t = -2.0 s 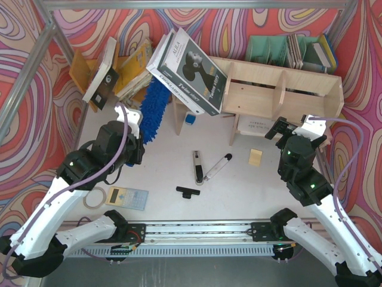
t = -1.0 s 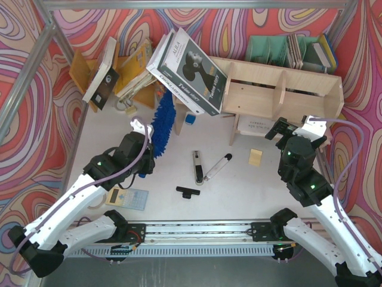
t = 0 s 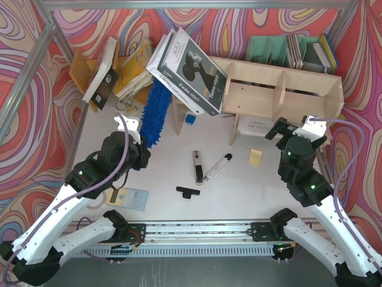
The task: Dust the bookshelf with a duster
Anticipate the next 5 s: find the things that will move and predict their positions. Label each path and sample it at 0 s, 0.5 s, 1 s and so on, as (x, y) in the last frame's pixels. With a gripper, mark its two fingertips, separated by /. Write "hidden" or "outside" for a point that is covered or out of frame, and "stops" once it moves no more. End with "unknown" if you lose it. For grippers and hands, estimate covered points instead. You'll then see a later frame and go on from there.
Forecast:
blue fluffy duster: (155, 114) (163, 130) (166, 132) (162, 122) (164, 127) (166, 137) (160, 116) (146, 90) (111, 71) (153, 68) (184, 76)
robot's left gripper: (144, 152)/(150, 153) (152, 171)/(158, 171) (156, 175)/(161, 175) (151, 159)/(156, 160) (154, 171)/(159, 171) (157, 180)/(162, 180) (154, 162)/(159, 162) (141, 150)/(146, 151) (117, 148)/(123, 147) (137, 142)/(143, 144) (157, 142)/(162, 145)

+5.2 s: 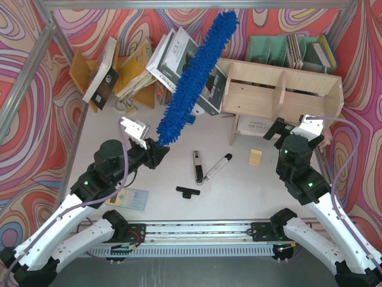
blue fluffy duster: (196, 81) (209, 85) (201, 78) (200, 84) (227, 98) (256, 94) (266, 98) (280, 112) (286, 125) (288, 124) (290, 139)
robot's left gripper: (165, 144)/(169, 147) (187, 155)/(191, 159) (161, 141)/(166, 144) (169, 149)/(174, 152) (187, 152)/(192, 156) (201, 154)/(206, 160) (208, 156)/(213, 162) (215, 167)/(220, 172) (218, 173)/(222, 179) (218, 172)/(222, 178) (190, 153)/(212, 169)
robot's right gripper: (276, 123)/(300, 133) (276, 123)/(300, 133) (276, 124)/(300, 133) (276, 124)/(300, 134) (275, 124)/(299, 134) (265, 118)/(287, 119) (255, 125)/(271, 120) (244, 121)/(258, 120) (258, 119)/(271, 120) (269, 119)/(271, 120) (280, 128)/(281, 130)

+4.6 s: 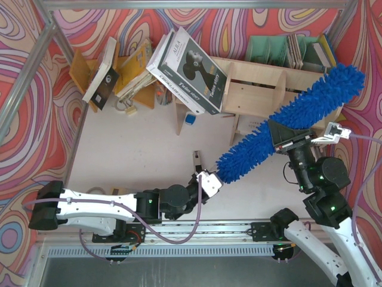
blue fluffy duster: (289, 124) (290, 144) (273, 162) (254, 176) (246, 179) (241, 180) stops
robot's left gripper: (217, 172)/(222, 179) (181, 149)/(204, 164) (143, 143)/(169, 149) (133, 145)/(159, 148) (132, 145)/(158, 148) (134, 146)/(160, 148) (127, 142)/(153, 139) (122, 141)/(144, 135) (105, 149)/(124, 142) (106, 148)/(125, 142) (107, 147)/(126, 142)
robot's right gripper: (270, 120)/(272, 121) (281, 133)/(282, 136) (270, 154)/(271, 157) (253, 170)/(253, 173) (246, 171)/(247, 174) (246, 164)/(247, 178) (255, 156)/(258, 175) (250, 143)/(268, 153) (250, 147)/(271, 150) (250, 147)/(270, 149) (250, 143)/(270, 143)

